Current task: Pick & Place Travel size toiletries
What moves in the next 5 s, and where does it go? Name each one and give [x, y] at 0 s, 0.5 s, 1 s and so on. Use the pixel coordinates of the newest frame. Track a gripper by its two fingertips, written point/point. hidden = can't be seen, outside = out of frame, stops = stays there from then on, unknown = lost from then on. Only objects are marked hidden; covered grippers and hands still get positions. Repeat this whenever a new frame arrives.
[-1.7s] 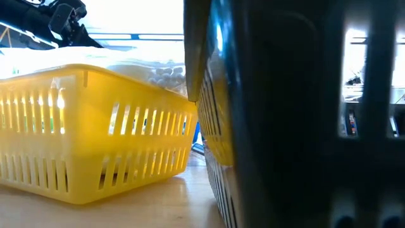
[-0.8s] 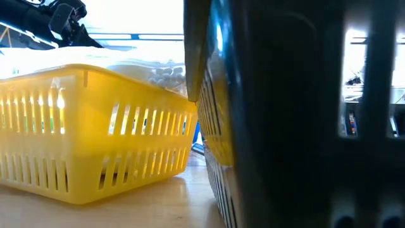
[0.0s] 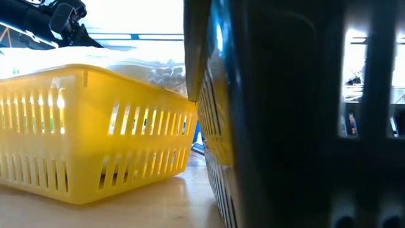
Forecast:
robot's right gripper: outside/[402, 53] outside [218, 83]/[217, 83] [225, 159]/[207, 154] [225, 183]/[214, 179] [223, 180]/[220, 180] [232, 105]/[231, 105] outside/[291, 2] [359, 74]/[348, 79] [385, 102]/[344, 117] outside/[300, 22]

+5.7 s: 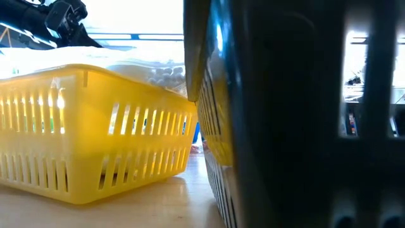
robot's left gripper: [114, 57]/[114, 57] [122, 57]/[122, 57] [169, 91]/[169, 91] [187, 113]/[190, 113] [178, 129]/[181, 131] [175, 144]/[179, 149] [175, 153]/[175, 155] [176, 156]/[177, 158] [174, 149]/[175, 150] [180, 74]/[180, 74] [99, 36]/[99, 36]
robot's right gripper: [273, 11]/[273, 11] [275, 36]/[275, 36] [278, 58]/[278, 58] [282, 61]/[282, 61] [285, 59]/[285, 59] stops

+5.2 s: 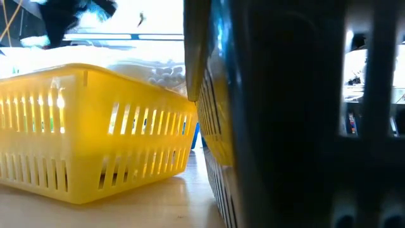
robot's left gripper: [62, 51]/[62, 51] outside [6, 87]/[6, 87] [12, 87]/[2, 88] [90, 41]/[82, 32] outside [110, 25]/[110, 25] [98, 50]/[98, 50] [101, 66]/[101, 66] stops
robot's right gripper: [288, 60]/[288, 60] [287, 59]/[287, 59] [287, 59]/[287, 59] [287, 59]/[287, 59] [287, 58]/[287, 58] [286, 57]/[286, 57] [286, 54]/[286, 54] [283, 54]/[283, 54] [255, 72]/[255, 72] [241, 113]/[241, 113] [227, 144]/[227, 142]

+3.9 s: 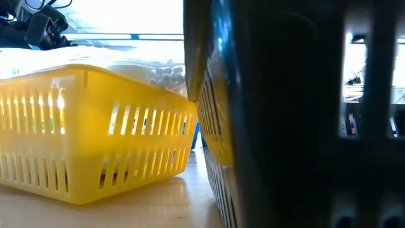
clear zip bag: hidden hidden hidden hidden hidden [205, 137] hidden hidden hidden [112, 32] [79, 54]
robot's right gripper: [263, 68]/[263, 68] [242, 103]/[242, 103] [232, 142]/[233, 141] [219, 152]/[221, 150] [216, 151]/[217, 151] [213, 147]/[214, 147] [216, 123]/[216, 123] [222, 65]/[222, 65] [204, 21]/[204, 22] [130, 36]/[130, 38] [113, 79]/[113, 80]

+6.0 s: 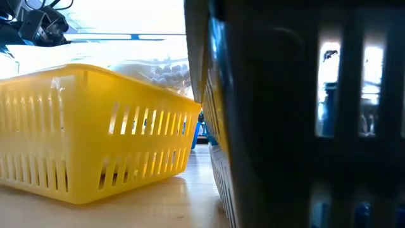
black slotted basket: [304, 111] [304, 111] [304, 111] [304, 111] [310, 118] [316, 133] stops
robot's right gripper: [180, 10]/[176, 20] [284, 24]/[267, 39] [310, 79]/[280, 99] [350, 139]/[298, 150] [350, 205]/[301, 197] [305, 194]/[299, 193] [316, 187]/[299, 188] [307, 57]/[279, 75] outside [300, 21]/[300, 21] [298, 45]/[298, 45]

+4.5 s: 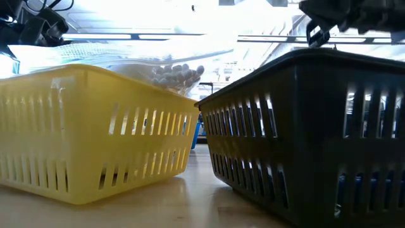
robot's left gripper: [99, 71]/[99, 71] [101, 66]/[101, 66] [106, 55]/[106, 55] [170, 28]/[170, 27] [247, 63]/[254, 58] [277, 116]/[294, 110] [285, 138]/[303, 132] [283, 145]/[301, 142] [289, 100]/[303, 92] [288, 131]/[298, 129] [282, 150]/[293, 151]
robot's right gripper: [300, 21]/[300, 21] [298, 45]/[298, 45] [299, 55]/[299, 55] [309, 39]/[309, 39] [331, 16]/[331, 16] [337, 14]/[337, 14] stops

